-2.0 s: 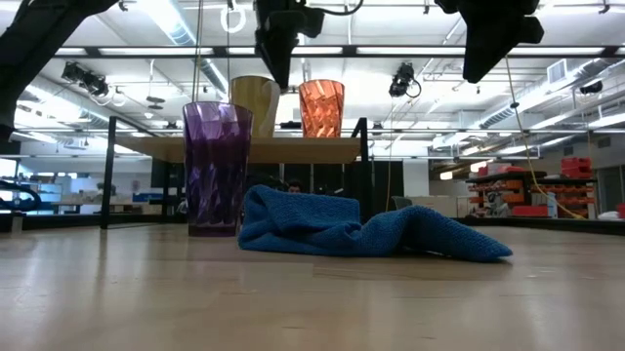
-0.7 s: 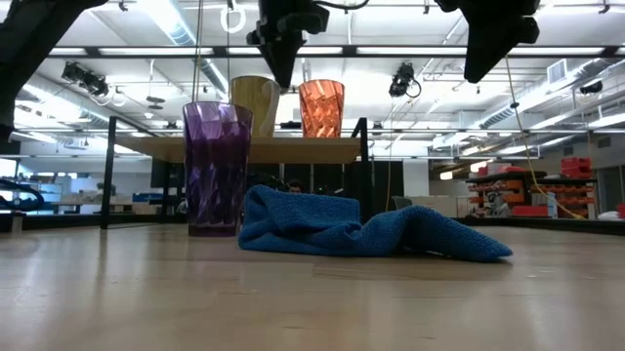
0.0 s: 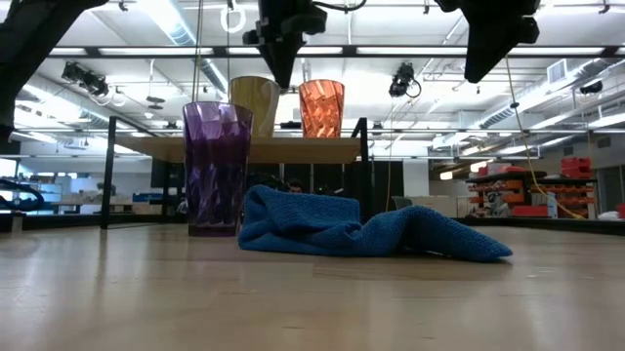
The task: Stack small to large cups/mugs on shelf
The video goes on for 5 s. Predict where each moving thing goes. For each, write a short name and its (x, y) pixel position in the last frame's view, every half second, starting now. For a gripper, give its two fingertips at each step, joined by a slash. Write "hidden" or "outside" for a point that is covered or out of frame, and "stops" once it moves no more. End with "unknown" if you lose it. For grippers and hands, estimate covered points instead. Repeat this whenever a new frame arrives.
robot's left gripper: (282, 84)/(283, 84) (282, 84)/(283, 83) (281, 85)/(282, 85) (281, 84)/(282, 84) (283, 77)/(284, 76) (256, 40)/(259, 38) (237, 61)/(246, 57) (216, 99)/(227, 96) (220, 95)/(226, 93) (232, 96)/(234, 95) (235, 98)/(237, 97)

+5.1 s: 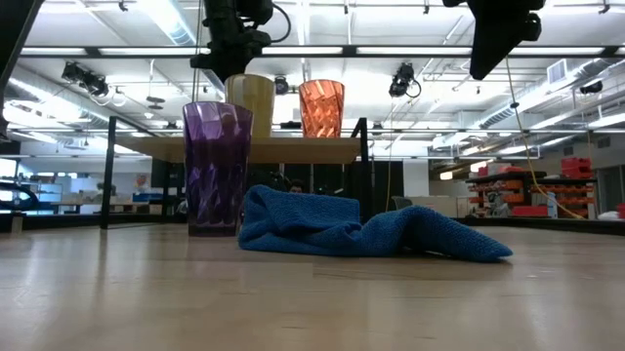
purple translucent tall cup: (217, 168) (217, 168) (217, 168) (217, 168) (217, 168) (217, 168) (217, 168) (217, 168) (218, 157) (222, 106) (227, 54)
robot's left gripper: (235, 98)/(238, 97) (231, 98)/(236, 96) (221, 80)/(229, 75) (202, 32)/(211, 24) outside (136, 72)/(144, 69) (178, 84)/(187, 80) (181, 106)/(195, 102) (184, 121)/(196, 119) (193, 116)/(193, 116) (184, 37)/(184, 37)

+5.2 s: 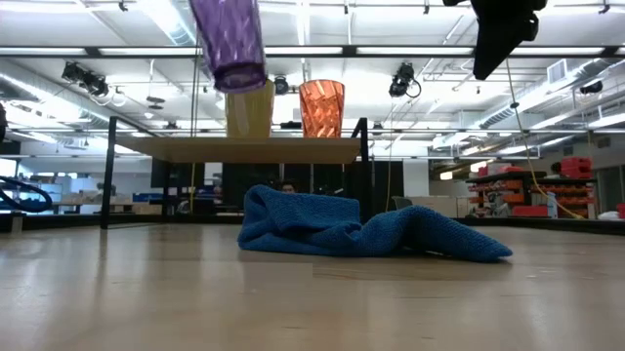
purple translucent tall cup: (228, 33) (215, 27) (201, 20) (192, 31) (183, 64) (165, 86) (170, 92) (180, 93) (181, 93) (183, 94) (189, 95)
robot's left gripper: outside outside outside (163, 16)/(163, 16) (159, 45)/(159, 45) (146, 65)/(146, 65) (150, 70)/(150, 70) (158, 77)/(159, 77) (154, 79)/(158, 78) (152, 79)/(159, 78) (159, 62)/(168, 59)

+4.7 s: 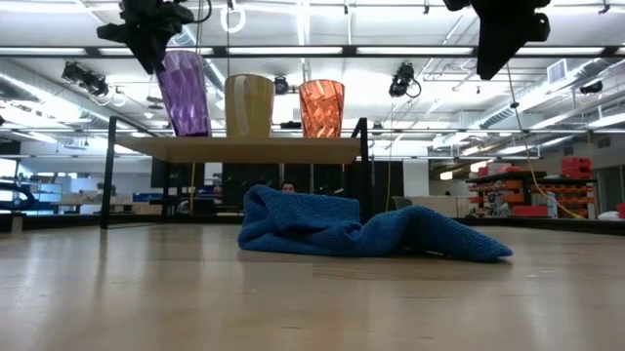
purple translucent tall cup: (185, 95) (192, 96) (197, 97) (196, 97) (191, 97) stops
robot's left gripper: (153, 77)/(160, 74) (159, 63)/(168, 59) (189, 52)/(197, 47) (194, 68)/(201, 64) (177, 73)/(182, 71) (176, 72)/(181, 70) (173, 64)/(178, 62) (171, 51)/(175, 48) outside outside outside
robot's right gripper: (482, 79)/(485, 82) (480, 78)/(484, 82) (477, 79)/(480, 82) (477, 79)/(481, 83) (477, 79)/(481, 83) (477, 79)/(481, 83) (477, 79)/(481, 83) (477, 79)/(481, 83) outside outside outside

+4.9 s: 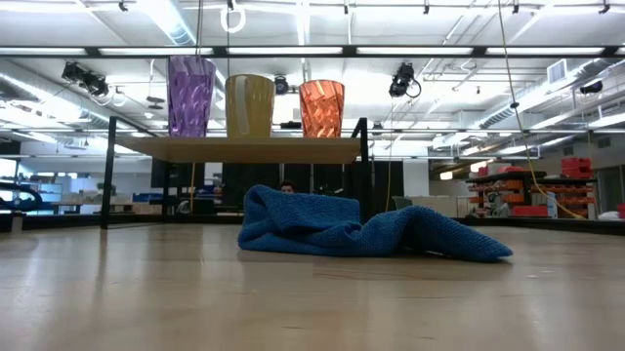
robot's left gripper: outside outside outside (177, 6)/outside (135, 24)/(140, 22) outside outside outside outside (52, 7)/(60, 6) (84, 57)/(91, 56)

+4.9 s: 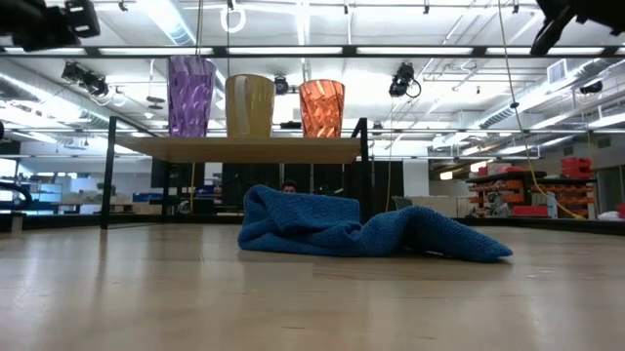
robot's left gripper: (79, 50)/(87, 48) (93, 87)/(100, 86) (93, 112)/(100, 111) (91, 123)/(99, 122) (86, 139)/(94, 138) stops
robot's right gripper: outside outside (507, 1)/(501, 11) (499, 29)/(494, 38) (497, 53)/(493, 61) (498, 71)/(494, 78) stops

